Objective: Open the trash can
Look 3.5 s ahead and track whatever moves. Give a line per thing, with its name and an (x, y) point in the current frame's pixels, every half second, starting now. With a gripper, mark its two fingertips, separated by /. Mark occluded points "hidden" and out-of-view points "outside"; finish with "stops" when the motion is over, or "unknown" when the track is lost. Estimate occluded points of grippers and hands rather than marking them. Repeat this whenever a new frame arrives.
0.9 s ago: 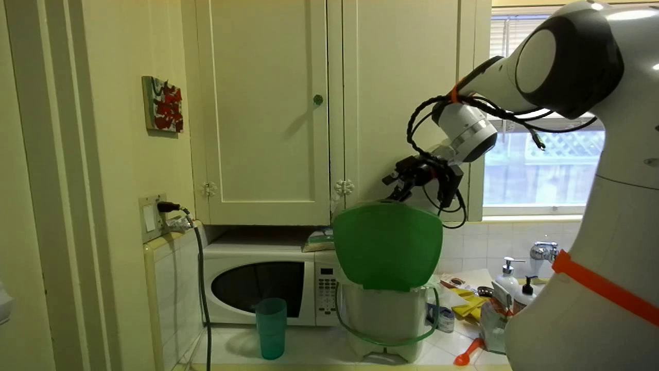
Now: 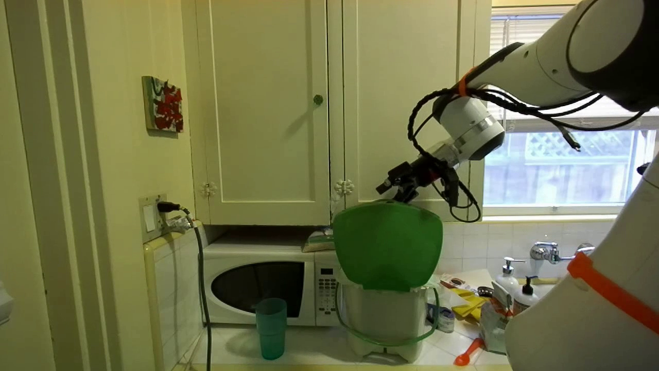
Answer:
gripper: (385, 209)/(378, 195) (389, 212)/(374, 200) (397, 212)/(378, 202) (398, 209)/(377, 202) (403, 201)/(380, 198) (413, 189)/(389, 188) (422, 185)/(396, 183) (427, 187)/(401, 184)

